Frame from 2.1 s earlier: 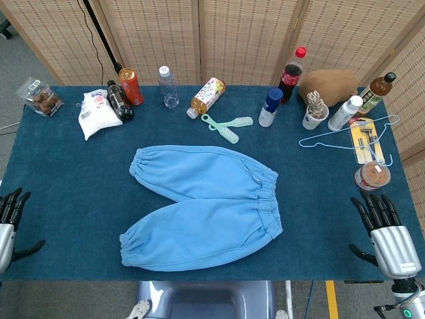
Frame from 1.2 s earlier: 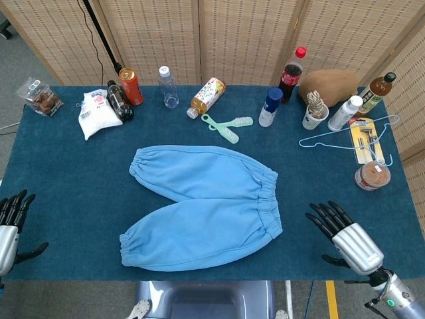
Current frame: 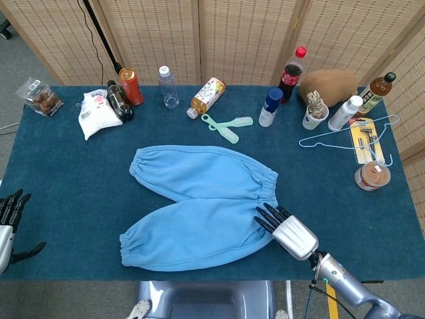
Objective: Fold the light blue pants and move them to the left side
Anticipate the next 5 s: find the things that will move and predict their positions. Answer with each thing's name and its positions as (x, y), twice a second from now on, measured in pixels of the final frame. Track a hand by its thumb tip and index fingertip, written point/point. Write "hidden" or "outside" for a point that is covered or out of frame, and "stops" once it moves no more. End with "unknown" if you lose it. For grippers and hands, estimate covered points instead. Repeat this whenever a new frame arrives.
light blue pants: (205, 207) (205, 207) (205, 207) (205, 207) (205, 205) (205, 205) (205, 205) (206, 204) (205, 200) (202, 189) (203, 182)
left robot hand: (45, 243)/(31, 194) (48, 243)/(34, 194) (64, 246)/(60, 199) (95, 254)/(107, 215) (126, 266)/(149, 241) (134, 263)/(158, 237) (142, 259)/(167, 235) (143, 253)/(153, 245) (136, 248)/(142, 239) (125, 229)/(125, 221) (127, 205)/(125, 199)
right robot hand: (278, 241)/(254, 217) (269, 235)/(255, 222) (267, 232)/(257, 223) (268, 231)/(259, 221) (270, 229)/(262, 218) (272, 227)/(263, 217) (272, 227)/(262, 217) (271, 227)/(262, 217) (270, 225)/(263, 214) (266, 212)/(261, 201) (264, 193)/(261, 182)

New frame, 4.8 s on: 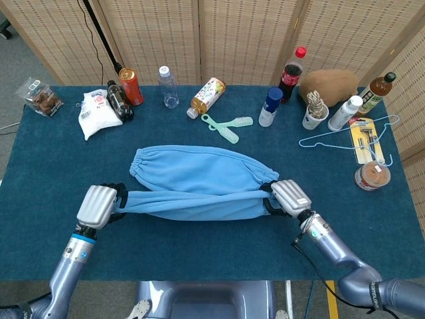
light blue pants: (202, 184) (204, 178) (205, 176) (205, 174) (204, 174) (203, 174) (203, 174) (203, 174) (203, 174) (203, 174) (209, 173)
left robot hand: (125, 213)/(122, 207) (131, 194)/(128, 188) (136, 182)/(133, 174) (140, 170)/(138, 156) (140, 161)/(138, 125) (127, 170)/(123, 122) (87, 194)/(79, 144) (63, 213)/(47, 162) (60, 213)/(43, 162) stops
right robot hand: (264, 199)/(260, 188) (264, 183)/(262, 172) (264, 173)/(261, 162) (263, 167)/(261, 152) (266, 170)/(263, 134) (277, 180)/(272, 134) (285, 198)/(269, 156) (272, 196)/(252, 166) (266, 188)/(250, 166) (262, 182)/(250, 169) (269, 177)/(260, 169)

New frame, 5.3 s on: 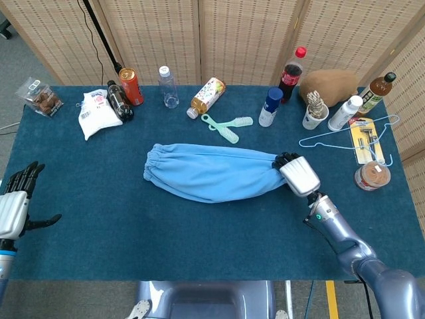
light blue pants: (218, 172) (232, 173) (220, 173) (209, 171) (204, 171) (202, 170) stops
left robot hand: (61, 215)/(44, 165) (61, 217)/(44, 166) (59, 216)/(43, 165) (58, 216)/(42, 165) (59, 216)/(44, 166) (62, 216)/(48, 166) (71, 215)/(62, 164) (103, 205)/(116, 162) (147, 195)/(174, 166) (166, 184)/(192, 161) (163, 179)/(186, 152)
right robot hand: (282, 174)/(273, 165) (297, 173)/(288, 164) (262, 170)/(251, 158) (223, 168)/(212, 156) (204, 171)/(188, 148) (198, 174)/(175, 136) (233, 174)/(218, 129) (291, 194)/(286, 146) (327, 220)/(332, 171) (336, 231)/(348, 181) (336, 234)/(351, 184)

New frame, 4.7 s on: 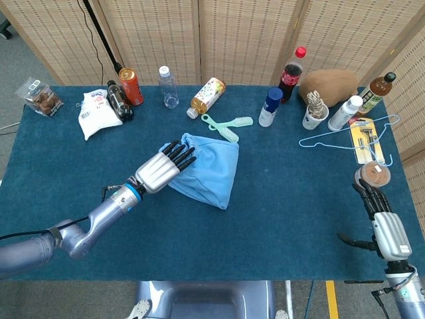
light blue pants: (201, 170) (199, 169) (201, 170) (202, 170) (204, 170) (203, 171) (192, 165) (149, 155) (102, 153) (90, 163) (74, 174)
left robot hand: (171, 180)/(195, 158) (158, 178)/(179, 148) (169, 178)/(188, 152) (173, 176)/(191, 150) (178, 173)/(193, 149) (181, 170)/(191, 154) (170, 164)/(178, 149) (128, 158)/(135, 137) (80, 166)/(82, 138) (69, 183)/(65, 149) (58, 193)/(51, 158)

